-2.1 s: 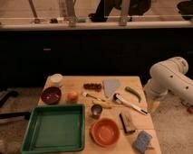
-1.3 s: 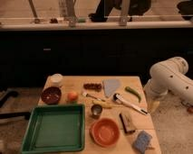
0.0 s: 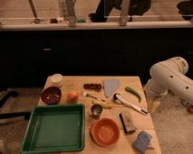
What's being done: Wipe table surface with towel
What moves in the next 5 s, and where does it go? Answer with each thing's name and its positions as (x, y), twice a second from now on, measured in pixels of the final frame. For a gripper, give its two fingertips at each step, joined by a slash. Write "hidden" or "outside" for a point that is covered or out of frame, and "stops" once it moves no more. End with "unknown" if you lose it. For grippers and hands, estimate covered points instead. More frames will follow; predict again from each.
robot's right gripper: (149, 113)/(143, 91) (149, 113)/(143, 91) (149, 113)/(143, 91) (146, 111)/(142, 89) (136, 108)/(133, 86) (129, 104)/(127, 84) (122, 100)/(120, 81) (119, 98)/(117, 80) (119, 98)/(117, 80) (110, 93)/(110, 77) (109, 93)/(109, 76)

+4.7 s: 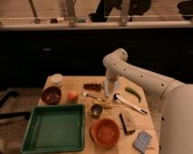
robot's right gripper: (109, 93)/(109, 76) (109, 93)/(110, 77) (108, 92)/(110, 77) (106, 92)/(108, 78) (105, 93)/(106, 80) (106, 95)/(108, 82) (107, 96)/(108, 83) (106, 97)/(106, 86) (106, 93)/(106, 89) (106, 91)/(106, 90) (106, 91)/(106, 90)

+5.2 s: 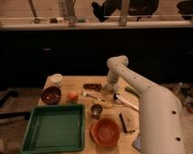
light blue towel: (112, 85) (112, 81) (111, 84) (113, 85) (113, 84) (115, 84) (119, 85) (121, 85) (121, 85) (121, 86) (119, 85)
robot's right gripper: (108, 89)/(108, 88) (108, 83)/(108, 82) (107, 87)/(107, 86) (108, 88)/(108, 87) (110, 85)/(110, 85) (106, 87)/(106, 86) (114, 88)/(114, 87) (115, 87)/(115, 86) (110, 87)/(110, 87) (113, 89)/(113, 89) (114, 87)/(114, 86)

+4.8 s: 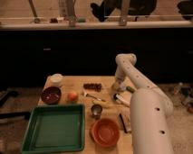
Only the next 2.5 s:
light blue towel: (120, 86) (116, 85) (116, 85) (119, 86) (119, 85) (116, 84)
robot's right gripper: (115, 88)/(115, 88) (111, 86)/(111, 86) (110, 88)/(110, 87) (114, 88)/(114, 88) (112, 87)/(113, 86) (110, 87)/(110, 86)

